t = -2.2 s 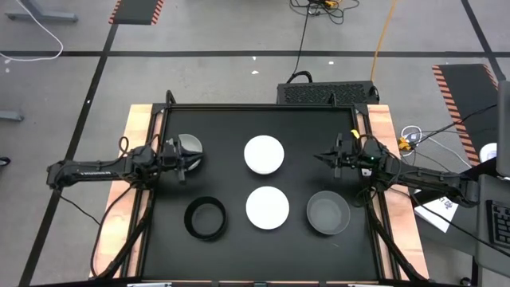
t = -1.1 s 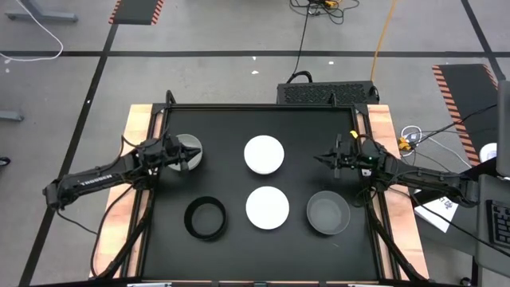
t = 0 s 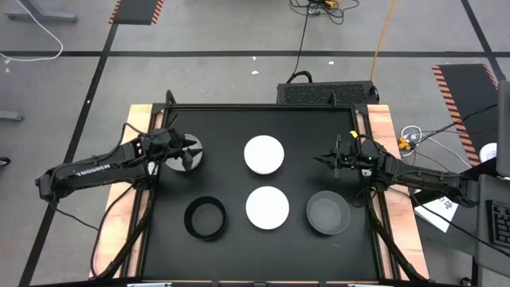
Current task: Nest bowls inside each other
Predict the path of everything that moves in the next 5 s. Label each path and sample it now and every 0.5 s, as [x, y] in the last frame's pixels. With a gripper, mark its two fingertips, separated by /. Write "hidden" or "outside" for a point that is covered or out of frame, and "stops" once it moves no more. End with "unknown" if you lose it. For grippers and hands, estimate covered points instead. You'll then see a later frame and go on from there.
light gray bowl: [183, 152] [183, 152] [183, 152] [183, 152] [183, 152] [183, 152] [182, 151] [188, 147] [194, 143] [203, 135] [209, 130]
left gripper: [197, 142]/[202, 150] [196, 148]/[202, 156] [190, 153]/[197, 159] [187, 156]/[194, 163] [188, 158]/[193, 163] [189, 160]/[191, 162] [188, 160]/[190, 162] [194, 158]/[195, 160] [201, 155]/[203, 156] [210, 148]/[211, 150] [214, 146]/[214, 148]

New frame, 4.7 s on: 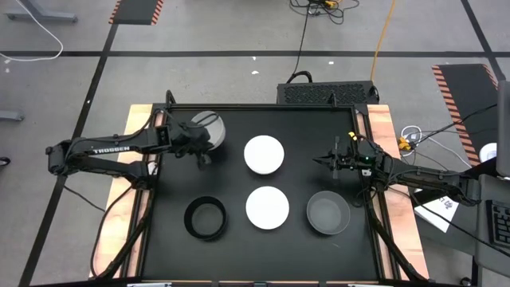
light gray bowl: [206, 131] [211, 130] [216, 129] [222, 132] [230, 134] [247, 132] [258, 134] [260, 139] [261, 140] [267, 157] [266, 156]
left gripper: [213, 145]/[214, 147] [214, 147]/[215, 148] [216, 149]/[216, 150] [219, 152]/[219, 153] [226, 154]/[226, 156] [242, 152]/[242, 154] [256, 151]/[255, 153] [258, 155]/[257, 157] [256, 158]/[255, 159] [256, 170]/[255, 171] [255, 170]/[255, 172]

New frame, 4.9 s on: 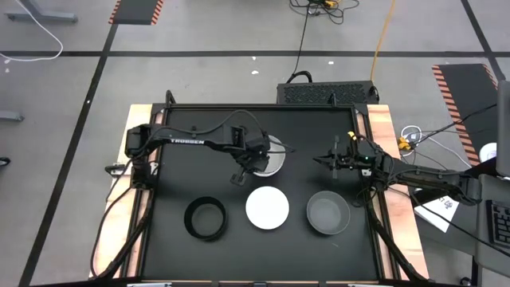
left gripper: [255, 170]/[254, 171] [257, 171]/[257, 172] [257, 172]/[256, 173] [256, 173]/[255, 175] [257, 172]/[253, 177] [258, 171]/[251, 179] [259, 169]/[252, 178] [259, 167]/[253, 178] [257, 165]/[252, 174] [251, 163]/[249, 167] [240, 158]/[239, 160]

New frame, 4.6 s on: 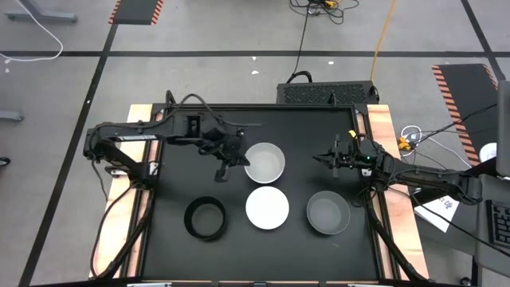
left gripper: [249, 163]/[249, 165] [237, 157]/[237, 159] [225, 151]/[225, 153] [213, 145]/[213, 147] [210, 145]/[210, 147] [206, 145]/[206, 147] [202, 147]/[202, 148] [201, 151]/[201, 153] [202, 157]/[202, 158] stops

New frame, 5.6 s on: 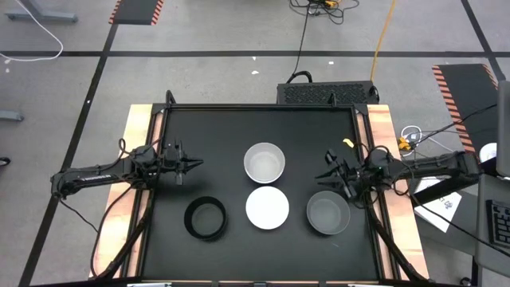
right gripper: [315, 178]/[317, 183] [309, 184]/[311, 190] [303, 191]/[305, 196] [312, 189]/[314, 195] [322, 191]/[324, 199] [326, 191]/[327, 199] [327, 191]/[328, 200] [328, 191]/[329, 200] [330, 191]/[331, 200] [331, 193]/[331, 200] [331, 196]/[331, 199]

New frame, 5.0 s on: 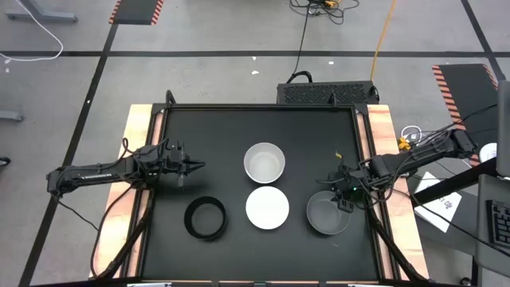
dark gray bowl: [328, 212] [328, 213] [327, 214] [324, 215] [318, 214] [312, 208] [306, 203] [302, 199] [301, 199] [300, 197] [299, 188]
right gripper: [331, 196]/[331, 199] [328, 196]/[328, 199] [325, 196]/[325, 199] [319, 197]/[320, 199] [313, 194]/[314, 197] [309, 188]/[310, 190] [305, 181]/[306, 183] [303, 177]/[304, 179] [303, 176]/[304, 179] [304, 175]/[305, 178] [305, 167]/[306, 169]

